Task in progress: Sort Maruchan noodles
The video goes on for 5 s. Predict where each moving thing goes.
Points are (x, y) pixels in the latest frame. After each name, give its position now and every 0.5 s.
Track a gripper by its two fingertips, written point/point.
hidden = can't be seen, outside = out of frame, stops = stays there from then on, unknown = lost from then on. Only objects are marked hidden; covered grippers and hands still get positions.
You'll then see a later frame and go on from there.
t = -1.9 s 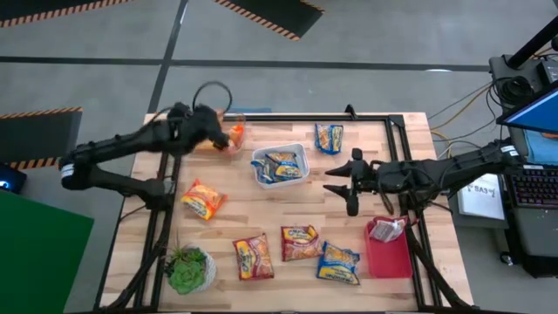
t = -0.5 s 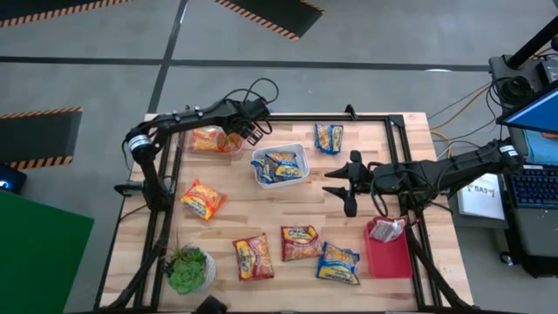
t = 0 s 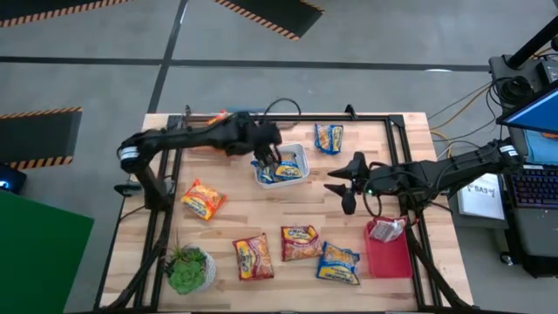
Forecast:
blue noodle packet: (329, 139) (329, 139) (329, 139) (329, 139) (328, 140) (328, 141) (326, 138) (317, 131) (299, 138) (294, 154) (294, 161)
robot's left gripper: (257, 134)/(264, 144) (264, 183)/(266, 197) (260, 194)/(262, 209) (254, 185)/(257, 199) stops
robot's right gripper: (324, 184)/(327, 175) (328, 176)/(334, 169) (327, 159)/(335, 155) (324, 149)/(328, 141) (323, 152)/(328, 145) (319, 150)/(324, 144) (321, 145)/(321, 145) (316, 131)/(316, 131) (300, 136)/(300, 136) (294, 154)/(294, 154) (297, 159)/(297, 159)

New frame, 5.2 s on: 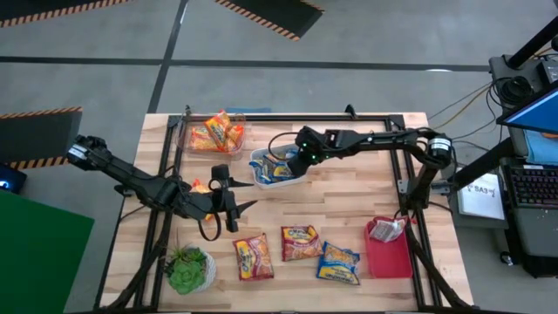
robot's left gripper: (254, 185)/(257, 200) (254, 185)/(257, 200) (255, 186)/(257, 200) (271, 210)/(271, 224) (288, 223)/(287, 237) (294, 231)/(293, 245) (287, 238)/(287, 251) (287, 246)/(286, 250) (288, 249)/(288, 249) (287, 246)/(287, 246) (287, 244)/(287, 244)
robot's right gripper: (299, 159)/(299, 159) (297, 157)/(303, 152) (307, 161)/(314, 154) (315, 211)/(316, 200) (314, 222)/(312, 209) (318, 220)/(315, 207) (317, 230)/(321, 223) (321, 239)/(328, 232) (313, 241)/(321, 232) (307, 241)/(316, 230) (298, 244)/(304, 235)

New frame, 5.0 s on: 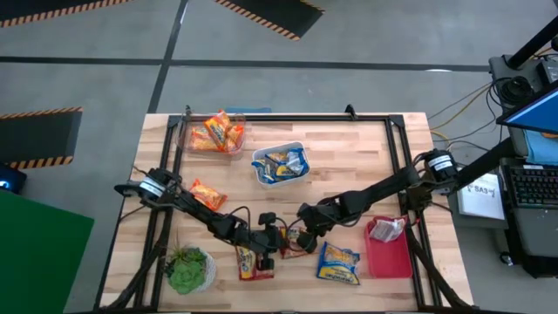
red noodle packet: (298, 242) (298, 241) (306, 245) (349, 243) (392, 242) (390, 243) (394, 246) (400, 246) (402, 246) (399, 245) (395, 245)
robot's left gripper: (287, 244)/(287, 244) (287, 243)/(287, 243) (284, 237)/(284, 237) (282, 229)/(282, 229) stops
robot's right gripper: (298, 244)/(304, 235) (298, 242)/(299, 240) (309, 242)/(309, 241) (374, 241)/(374, 241) (398, 241)/(398, 241) (391, 241)/(390, 241) (394, 245)/(393, 245) (396, 246)/(396, 245) (397, 245)/(397, 245) (395, 244)/(395, 244) (391, 241)/(391, 241)

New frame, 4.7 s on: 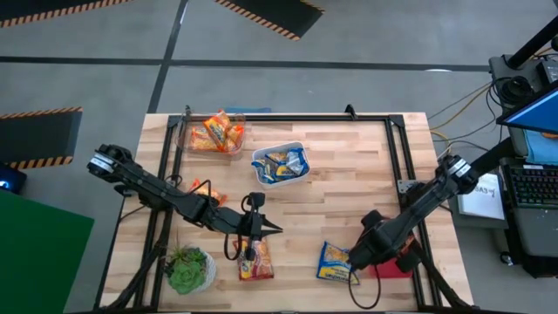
red noodle packet: (398, 245) (393, 244) (393, 247) (391, 252) stops
blue noodle packet: (338, 263) (338, 263) (338, 263) (338, 263) (338, 263) (338, 263) (338, 263) (331, 249) (309, 223) (303, 213) (304, 213)
robot's left gripper: (282, 230)/(282, 230) (282, 230)/(282, 230) (282, 230)/(282, 230) (282, 230)/(282, 230) (282, 230)/(282, 230) (282, 230)/(282, 230) (283, 230)/(283, 230) (284, 230)/(284, 230) (283, 226)/(283, 226) (286, 227)/(286, 227) (291, 223)/(291, 223)
robot's right gripper: (394, 244)/(394, 244) (391, 241)/(390, 241) (394, 245)/(390, 239) (388, 252)/(387, 249) (385, 257)/(385, 257) (380, 260)/(380, 260) (339, 264)/(339, 264) (331, 255)/(331, 255) (297, 212)/(297, 212) (300, 207)/(300, 207) (310, 197)/(310, 197)

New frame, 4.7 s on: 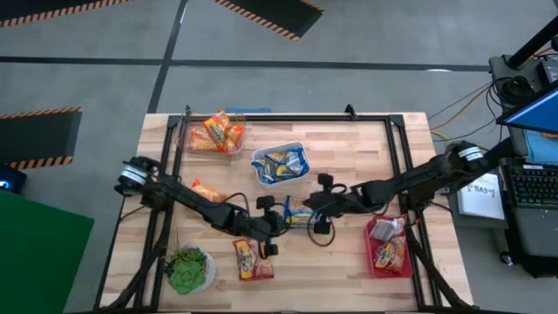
blue noodle packet: (303, 213) (304, 213) (304, 213) (303, 213) (301, 213) (300, 213) (296, 209) (288, 189) (282, 166) stops
robot's left gripper: (289, 225)/(289, 225) (291, 222)/(291, 222) (289, 222)/(289, 222) (288, 222)/(288, 222) (288, 222)/(288, 222) (287, 221)/(287, 221) (279, 212)/(279, 212) (264, 194)/(264, 194) (251, 186)/(251, 186) stops
robot's right gripper: (302, 203)/(302, 203) (316, 193)/(316, 193) (316, 206)/(322, 199) (308, 215)/(316, 205) (299, 218)/(303, 211) (300, 215)/(301, 214) (299, 211)/(299, 211) (290, 192)/(290, 192) (287, 154)/(287, 154) (279, 161)/(280, 161) (281, 155)/(285, 150)

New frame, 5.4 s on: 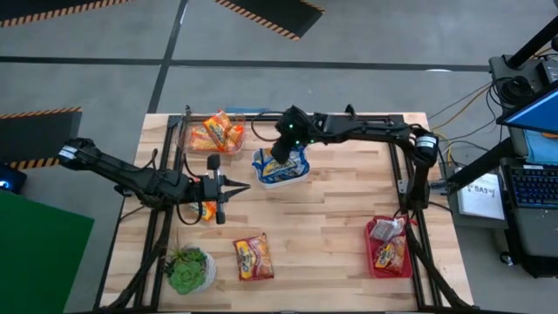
red noodle packet: (254, 257) (254, 257) (254, 257) (254, 257) (254, 257) (254, 257) (254, 257) (260, 248) (268, 236) (268, 232) (270, 230)
robot's left gripper: (251, 186)/(251, 186) (251, 186)/(251, 186) (251, 186)/(251, 186) (251, 186)/(251, 186) (252, 186)/(252, 186) (262, 202)/(262, 202) (253, 237)/(253, 237) (263, 235)/(263, 235) (268, 235)/(268, 235) (255, 236)/(255, 236) (256, 232)/(256, 232)
robot's right gripper: (275, 144)/(278, 140) (271, 151)/(271, 151) (271, 150)/(271, 150) (269, 161)/(269, 161) (281, 162)/(281, 162) (314, 195)/(314, 195) (315, 199)/(315, 199) (316, 203)/(316, 203) (316, 203)/(316, 203) (308, 213)/(310, 208) (289, 222)/(295, 210)

